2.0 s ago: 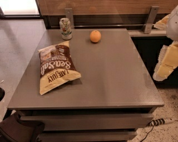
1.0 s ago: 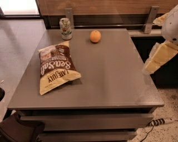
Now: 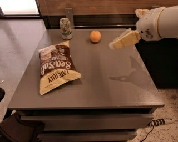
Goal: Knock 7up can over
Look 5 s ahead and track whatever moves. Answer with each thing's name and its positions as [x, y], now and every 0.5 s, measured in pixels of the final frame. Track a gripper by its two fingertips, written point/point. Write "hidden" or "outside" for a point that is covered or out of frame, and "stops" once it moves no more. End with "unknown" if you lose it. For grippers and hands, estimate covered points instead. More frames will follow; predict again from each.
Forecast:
robot gripper with yellow fingers: [111, 46]/[137, 11] [105, 34]/[134, 7] [105, 27]/[133, 0] [104, 31]/[130, 4] [95, 32]/[124, 8] [85, 31]/[116, 14] [79, 27]/[109, 16] [77, 23]/[106, 14] [76, 23]/[105, 12] [75, 24]/[103, 13] [71, 26]/[97, 15]

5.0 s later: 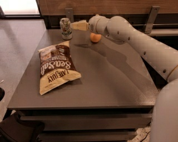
7up can: [66, 29] [66, 29] [66, 29] [66, 29] [66, 29] [66, 29] [65, 29] [65, 29] [64, 28] [64, 26] [64, 23]
robot gripper with yellow fingers: [71, 26]/[97, 15] [67, 28]/[91, 17] [63, 29]/[86, 18] [60, 29]/[82, 19] [57, 31]/[78, 21] [58, 29]/[66, 23] [59, 29]/[61, 24] [58, 29]/[61, 24] [57, 28]/[60, 24] [57, 26]/[60, 22] [57, 23]/[60, 19]

